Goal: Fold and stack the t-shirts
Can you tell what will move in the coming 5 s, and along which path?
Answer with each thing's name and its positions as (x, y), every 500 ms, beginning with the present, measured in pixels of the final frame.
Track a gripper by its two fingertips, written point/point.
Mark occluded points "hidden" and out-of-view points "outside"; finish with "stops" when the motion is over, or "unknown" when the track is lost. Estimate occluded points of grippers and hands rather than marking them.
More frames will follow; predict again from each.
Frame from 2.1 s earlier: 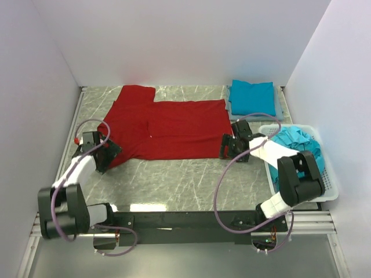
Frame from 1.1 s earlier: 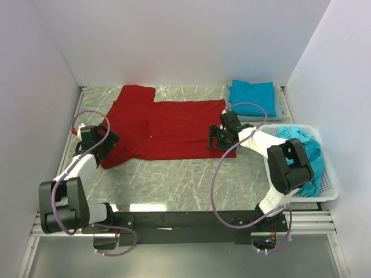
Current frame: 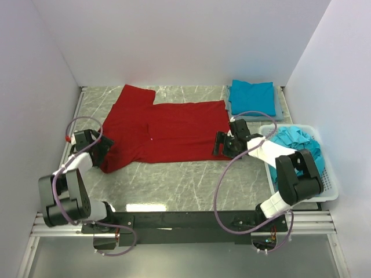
red t-shirt: (163, 131) (162, 138) (162, 138) (162, 139) (164, 146) (165, 152) stops
robot's left gripper: (102, 159)/(112, 144) (94, 170)/(102, 152) (122, 148)/(134, 134) (141, 153)/(153, 142) (140, 169)/(156, 160) (130, 136)/(146, 125) (119, 103)/(133, 94) (119, 106)/(133, 101) (122, 106)/(127, 105) (126, 107)/(126, 107) (127, 111)/(127, 111)
robot's right gripper: (213, 154)/(228, 157) (218, 169)/(234, 171) (209, 149)/(225, 151) (209, 153)/(224, 155) (218, 166)/(234, 170) (221, 139)/(238, 143) (228, 135)/(246, 141) (230, 141)/(248, 146) (230, 144)/(247, 149) (229, 144)/(246, 149) (216, 117)/(232, 122)

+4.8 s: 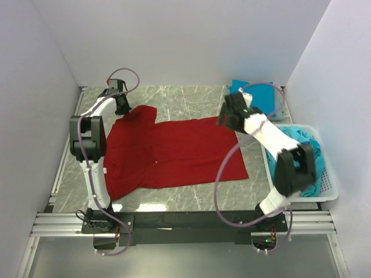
red t-shirt: (165, 153) (166, 153) (166, 154) (166, 154) (166, 155) (166, 156) (167, 158) (169, 161) (169, 164) stops
robot's left gripper: (127, 113)/(127, 113) (134, 115)/(134, 115) (135, 120)/(135, 120) (135, 122)/(135, 122) (133, 120)/(133, 120) (132, 124)/(132, 124) (126, 131)/(126, 131) (118, 138)/(118, 138) (115, 151)/(115, 151) (114, 157)/(114, 157) (114, 160)/(114, 160)
robot's right gripper: (222, 125)/(239, 130) (210, 109)/(225, 113) (212, 116)/(227, 119) (217, 119)/(225, 120) (221, 120)/(222, 120) (222, 120)/(222, 120) (223, 122)/(223, 122) (226, 126)/(226, 126) (229, 135)/(229, 135) (232, 143)/(232, 144) (218, 148)/(229, 150)

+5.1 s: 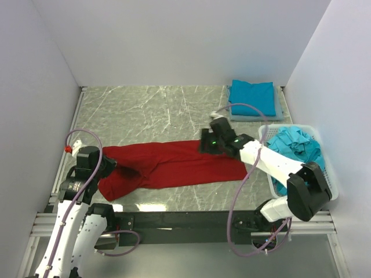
red t-shirt: (169, 166) (169, 166) (169, 166) (169, 166) (169, 166) (169, 166) (169, 166) (169, 166) (171, 157) (179, 147) (181, 144)
robot's left gripper: (114, 161)/(114, 161) (117, 163)/(117, 163) (118, 163)/(118, 163) (118, 163)/(118, 163) (118, 163)/(118, 163) (117, 169)/(117, 169) (112, 188)/(123, 170) (120, 172)/(132, 155) (128, 153)/(138, 138) (162, 98)/(172, 89) (183, 96)/(191, 91)
robot's right gripper: (197, 150)/(208, 151) (148, 176)/(155, 173) (143, 178)/(150, 175) (144, 176)/(145, 175) (147, 174)/(147, 174) (151, 172)/(151, 172) (156, 182)/(167, 177) (176, 155)/(191, 152) (198, 149)/(213, 150) (184, 193)/(198, 188) (175, 204)/(187, 195)

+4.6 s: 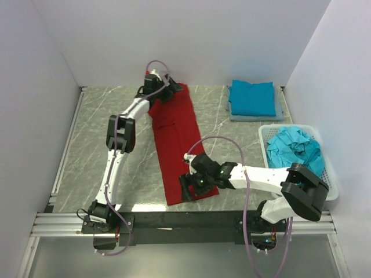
robot's left gripper: (172, 97)/(182, 89) (184, 96)/(192, 91) (180, 81)/(191, 76) (168, 120)/(180, 117) (154, 183)/(167, 176) (153, 199)/(165, 190) (156, 199)/(159, 197) (157, 198)/(158, 197) (157, 197)/(157, 197) (160, 195)/(160, 195) (162, 180)/(162, 180)
robot's right gripper: (182, 200)/(195, 193) (173, 204)/(186, 195) (173, 184)/(189, 176) (202, 172)/(219, 171) (200, 194)/(216, 191) (197, 200)/(211, 197) (197, 198)/(208, 197) (203, 198)/(206, 198) (206, 199)/(206, 199) (210, 201)/(210, 201) (205, 178)/(205, 178)

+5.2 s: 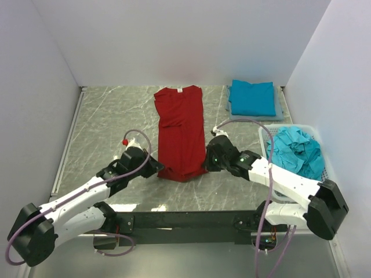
red t-shirt: (181, 133) (181, 128) stops
robot's left gripper: (163, 165)/(163, 165) (159, 145)/(159, 145) (161, 132)/(161, 132) (161, 126)/(161, 126) (154, 130)/(166, 122) (150, 124)/(164, 116) (152, 160)/(165, 151) (158, 161)/(163, 158) (161, 160)/(161, 159) (161, 158)/(161, 158) (160, 165)/(160, 165)
robot's right gripper: (203, 165)/(203, 165) (202, 142)/(202, 142) (201, 131)/(201, 131) (201, 127)/(201, 127) (193, 125)/(205, 126) (196, 125)/(212, 126) (202, 152)/(216, 154) (200, 156)/(209, 158) (201, 157)/(209, 159) (201, 157)/(206, 158) (203, 163)/(203, 163)

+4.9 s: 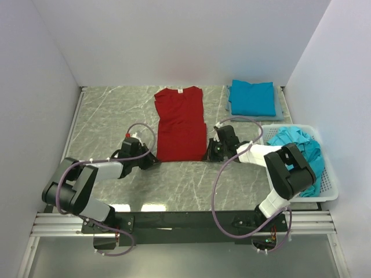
robot's left gripper: (160, 161)/(160, 161) (160, 180)/(160, 180) (160, 164)/(160, 164) (158, 125)/(158, 125) (158, 110)/(158, 110) (161, 103)/(161, 103) (163, 101)/(163, 101) (158, 104)/(170, 96) (155, 107)/(168, 101) (155, 124)/(168, 117) (151, 123)/(164, 116)
robot's right gripper: (203, 159)/(203, 159) (205, 181)/(205, 181) (206, 158)/(206, 158) (207, 131)/(207, 131) (206, 120)/(206, 120) (205, 114)/(205, 114) (204, 110)/(204, 110) (203, 104)/(212, 109) (189, 102)/(198, 106) (190, 104)/(199, 108) (198, 99)/(211, 102)

